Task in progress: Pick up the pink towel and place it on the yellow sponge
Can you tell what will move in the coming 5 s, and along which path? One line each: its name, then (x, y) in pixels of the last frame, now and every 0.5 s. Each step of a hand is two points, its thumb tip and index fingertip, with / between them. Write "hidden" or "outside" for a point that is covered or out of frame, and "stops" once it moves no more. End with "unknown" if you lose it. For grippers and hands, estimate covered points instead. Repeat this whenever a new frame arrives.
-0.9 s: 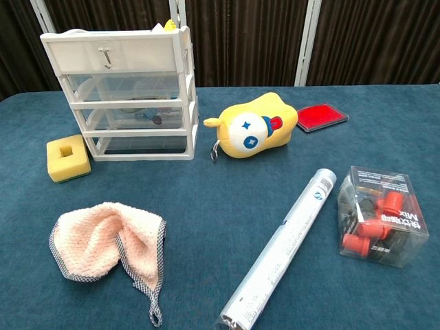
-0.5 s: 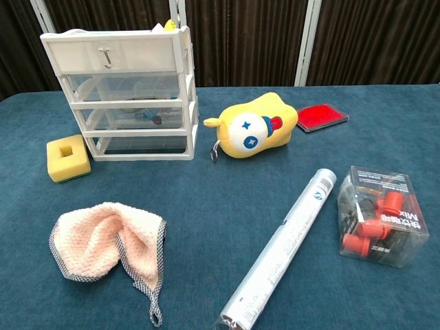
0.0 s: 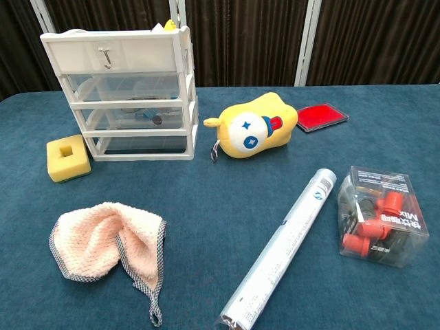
pink towel with checkered trim: (111, 246) (111, 246) (111, 246) (111, 246) (110, 240) (67, 160) (14, 96) (7, 113) (9, 117) (29, 106) (42, 111)
silver and black robot hand: outside (56, 255)/(116, 177) (65, 257)/(137, 181) (71, 262)/(138, 197) (105, 247)/(129, 214) (74, 166)/(72, 138) (16, 88)/(6, 76) (6, 103)/(2, 93) (12, 107)/(3, 99) (41, 101)/(24, 94) (57, 106)/(39, 99)

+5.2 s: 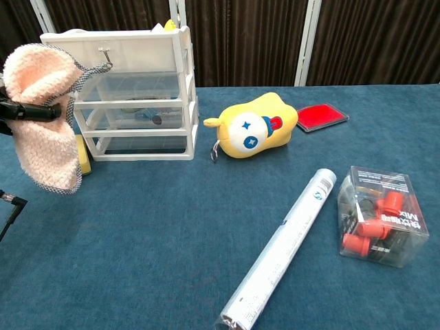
pink towel with checkered trim: (44, 115) (41, 115) (39, 122) (44, 121) (48, 118) (47, 115) (42, 116) (38, 122) (59, 132) (103, 152) (102, 152)
silver and black robot hand: (60, 111)/(41, 103) (56, 110)/(38, 102) (54, 115)/(36, 108) (59, 115)/(41, 108) (63, 112)/(46, 105) (62, 109)/(44, 101) (58, 110)/(40, 103) (55, 116)/(37, 109) (71, 122)/(53, 112) (95, 125)/(74, 103) (65, 120)/(47, 89)

